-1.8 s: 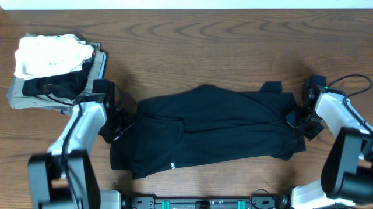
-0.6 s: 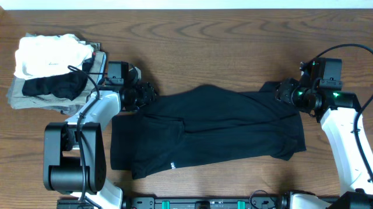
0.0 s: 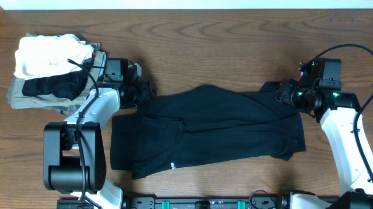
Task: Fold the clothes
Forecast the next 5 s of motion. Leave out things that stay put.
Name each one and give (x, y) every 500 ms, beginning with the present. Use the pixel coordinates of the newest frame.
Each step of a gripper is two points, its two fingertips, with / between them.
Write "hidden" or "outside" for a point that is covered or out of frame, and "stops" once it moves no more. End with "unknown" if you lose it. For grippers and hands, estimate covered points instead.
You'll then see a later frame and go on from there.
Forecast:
robot's left gripper: (144, 97)/(156, 93) (145, 102)/(155, 99) (150, 104)/(150, 103) (145, 109)/(146, 109) (143, 122)/(155, 119) (138, 92)/(150, 90) (146, 98)/(154, 96) (155, 100)/(156, 100) (154, 121)/(155, 121) (144, 144)/(154, 141) (144, 129)/(153, 127)

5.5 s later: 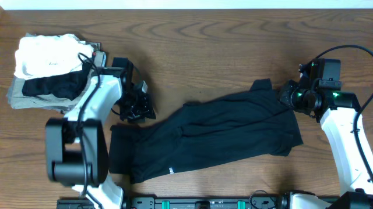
robot's left gripper: (146, 121)/(156, 118) (154, 124)/(165, 120) (166, 126)/(167, 126) (164, 133)/(164, 132) (154, 142)/(167, 141) (153, 117)/(165, 115) (162, 121)/(173, 118) (173, 120)/(180, 118) (178, 124)/(184, 122) (172, 119)/(181, 117) (183, 117)/(191, 117)

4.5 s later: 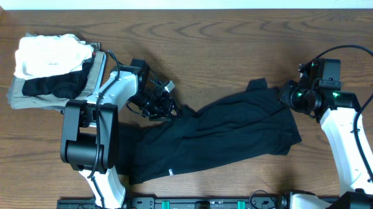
robot's left gripper: (172, 119)/(181, 117) (183, 117)/(191, 117) (187, 115)/(188, 115) (175, 121)/(176, 121) (162, 131)/(171, 132) (161, 122)/(174, 123) (168, 115)/(180, 115) (170, 114)/(181, 115) (170, 114)/(181, 115) (170, 114)/(181, 115) (176, 110)/(176, 110)
robot's right gripper: (277, 92)/(284, 96) (277, 92)/(284, 96) (277, 92)/(284, 97) (278, 90)/(285, 94) (276, 80)/(283, 84) (269, 83)/(276, 87) (269, 81)/(276, 85) (267, 80)/(273, 83) (264, 83)/(271, 87) (260, 86)/(262, 87) (267, 88)/(267, 88)

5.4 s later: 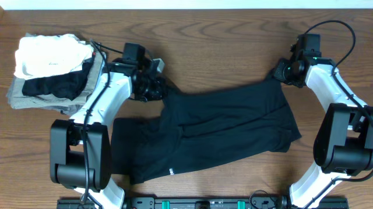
black T-shirt: (205, 128) (207, 110) (206, 103) (206, 111) (206, 120) stops
robot's left gripper: (166, 93)/(167, 93) (163, 64)/(163, 64) (165, 58)/(167, 58) (168, 77)/(169, 77) (164, 106)/(168, 105) (155, 105)/(166, 104) (170, 112)/(181, 111) (171, 112)/(182, 111) (171, 107)/(182, 104) (173, 110)/(179, 109) (174, 109)/(174, 109)
robot's right gripper: (280, 75)/(280, 75) (293, 72)/(293, 72) (298, 73)/(298, 73) (307, 74)/(307, 74) (305, 89)/(305, 89) (306, 94)/(306, 94) stops

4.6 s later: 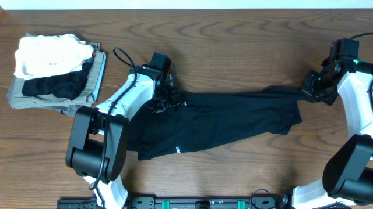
robot's left gripper: (176, 110)/(177, 109) (171, 107)/(172, 107) (157, 118)/(157, 118) (143, 127)/(144, 127) (129, 137)/(133, 137) (146, 127)/(154, 125) (170, 134)/(181, 131) (173, 138)/(183, 133) (182, 139)/(192, 133) (188, 137)/(193, 135) (183, 138)/(183, 138)
robot's right gripper: (306, 93)/(306, 93) (309, 94)/(309, 94) (311, 96)/(311, 96) (309, 98)/(309, 98) (310, 102)/(310, 102) (310, 103)/(312, 104) (300, 96)/(324, 111) (300, 95)/(324, 110) stops

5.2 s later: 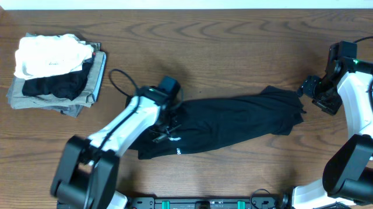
robot's left gripper: (170, 135)/(171, 135) (151, 134)/(152, 134) (145, 142)/(148, 140) (141, 130)/(158, 125) (146, 118)/(164, 116) (155, 115)/(163, 115) (149, 116)/(150, 116) (134, 110)/(137, 110) (127, 105)/(134, 105) (151, 125)/(153, 125) (152, 135)/(154, 135)
robot's right gripper: (302, 95)/(323, 108) (303, 96)/(321, 107) (302, 94)/(320, 105) (301, 92)/(318, 104) (293, 89)/(310, 100) (293, 89)/(310, 100) (294, 90)/(309, 99) (293, 93)/(305, 100) (276, 88)/(281, 90) (273, 89)/(274, 90) (269, 95)/(269, 95)

